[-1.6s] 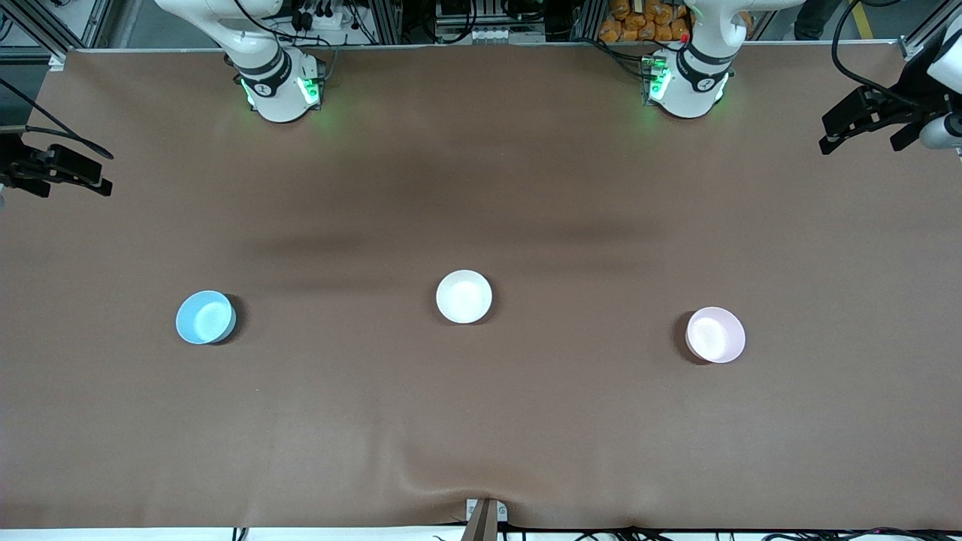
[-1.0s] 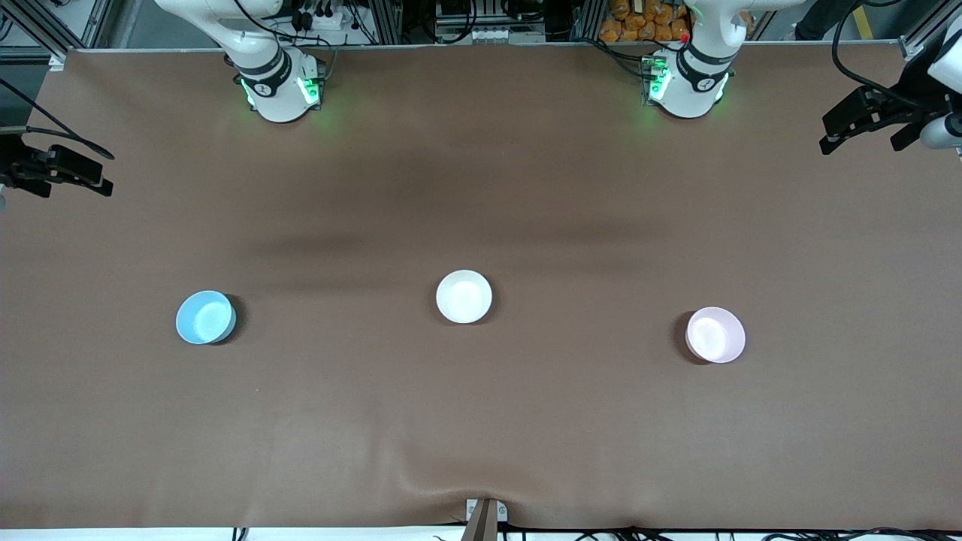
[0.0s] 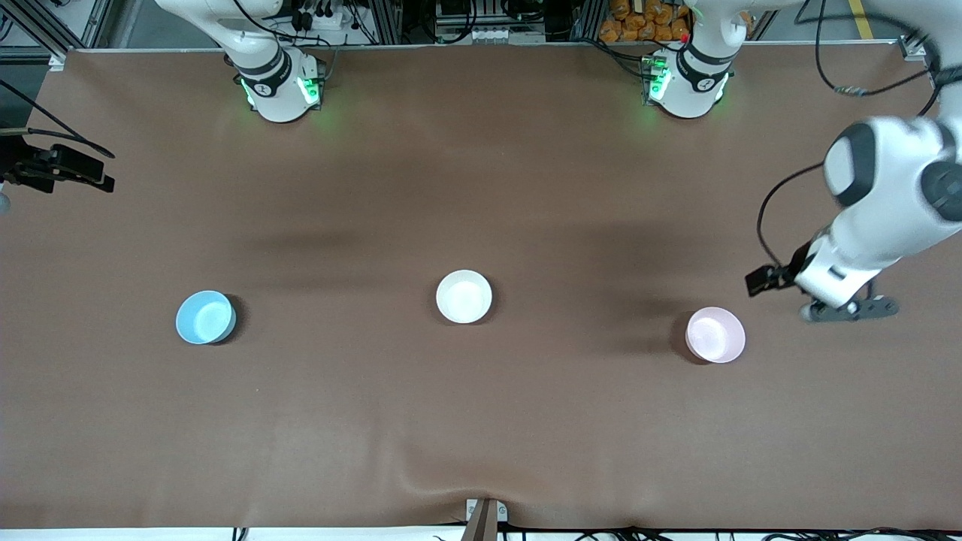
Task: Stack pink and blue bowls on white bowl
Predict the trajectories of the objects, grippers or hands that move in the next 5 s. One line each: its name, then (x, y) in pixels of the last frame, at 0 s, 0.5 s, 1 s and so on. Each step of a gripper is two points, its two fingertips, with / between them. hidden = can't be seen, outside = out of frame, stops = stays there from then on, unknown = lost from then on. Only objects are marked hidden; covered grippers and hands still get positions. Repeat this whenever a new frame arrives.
pink bowl: (716, 335) (716, 335) (716, 335) (715, 335) (715, 335) (713, 335) (697, 338) (628, 322) (559, 306) (520, 297) (497, 291)
robot's left gripper: (752, 293)/(800, 289) (755, 335)/(796, 332) (741, 342)/(778, 340) (731, 340)/(755, 339) (732, 339)/(744, 338) (736, 339)/(737, 339) (723, 341)/(724, 341) (655, 331)/(656, 331) (585, 310)/(586, 310) (537, 292)/(538, 291) (522, 286)/(523, 286)
robot's right gripper: (55, 187)/(111, 186) (57, 190)/(112, 190) (68, 203)/(121, 202) (77, 219)/(129, 219) (74, 226)/(127, 226) (74, 227)/(126, 227) (34, 180)/(91, 180) (35, 178)/(92, 178) (38, 180)/(95, 180) stops

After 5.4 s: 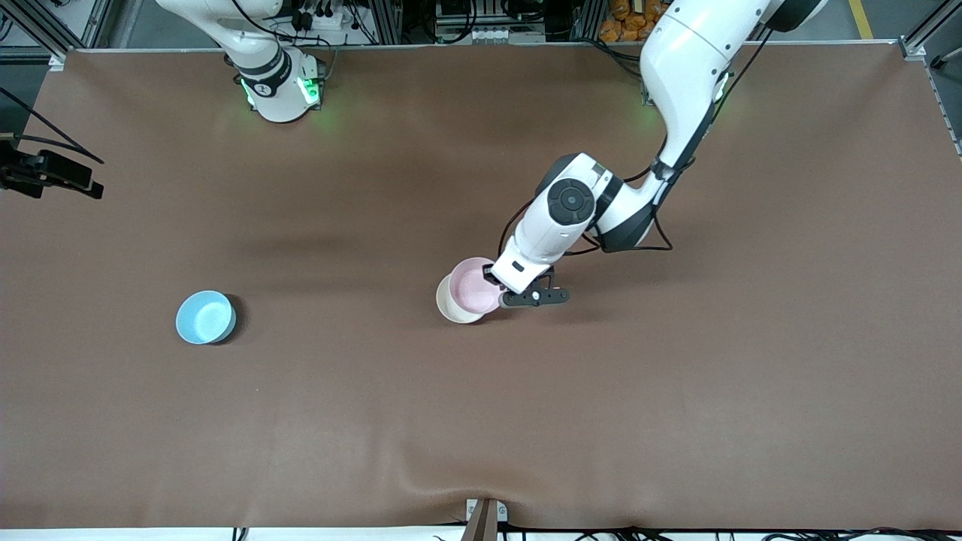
robot's left gripper: (501, 285)/(502, 285) (495, 291)/(496, 291) (490, 290)/(491, 290) (486, 287)/(487, 287) (482, 289)/(492, 289) (497, 308)/(539, 303) (617, 305)/(668, 301) (713, 265)/(771, 262) (767, 255)/(827, 251) (777, 245)/(838, 240) (778, 242)/(839, 237)
robot's right gripper: (44, 193)/(99, 193) (45, 205)/(99, 207) (51, 217)/(102, 218) (56, 243)/(105, 242) (88, 281)/(133, 280) (109, 292)/(152, 291) (112, 289)/(155, 289) (121, 298)/(162, 298) (135, 312)/(175, 313) (155, 316)/(191, 319) (175, 317)/(190, 318)

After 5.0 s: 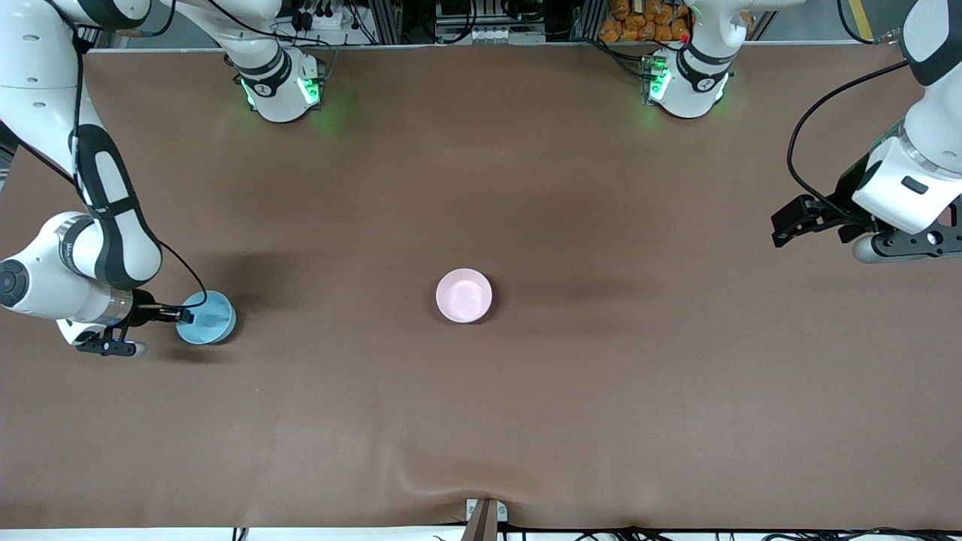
blue bowl: (206, 317) (204, 319) (217, 310) (299, 310) (383, 299) (430, 296) (448, 295) (464, 290) stops
robot's left gripper: (778, 242)/(839, 238) (782, 234)/(843, 229) (790, 233)/(851, 227) (804, 217)/(866, 211) (834, 207)/(895, 198) (840, 201)/(903, 192) (852, 199)/(917, 190) (851, 197)/(917, 189) (838, 194)/(905, 188) (824, 194)/(892, 189) (824, 196)/(890, 191)
robot's right gripper: (174, 317)/(190, 318) (180, 318)/(181, 318) (192, 310)/(193, 310) (274, 308)/(275, 309) (359, 293)/(360, 293) (411, 288)/(412, 288) (429, 285)/(430, 285) (444, 281)/(445, 281) (442, 282)/(443, 282) (433, 282)/(448, 291) (354, 283)/(391, 296)

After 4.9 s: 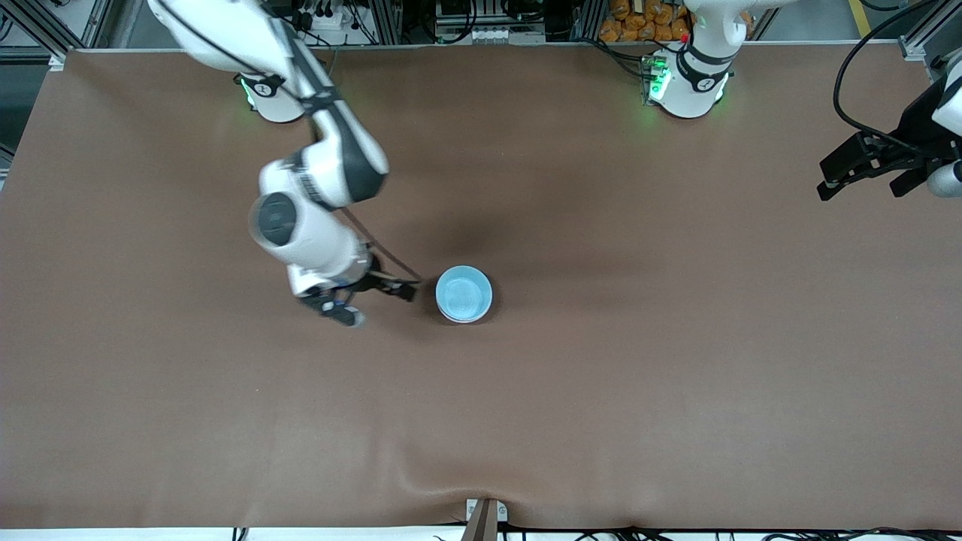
robot's right gripper: (371, 281)/(407, 296) (271, 285)/(310, 295) (168, 257)/(210, 263) (94, 214)/(145, 214) (62, 194)/(119, 192) (58, 187)/(115, 184) (51, 186)/(109, 183) stops

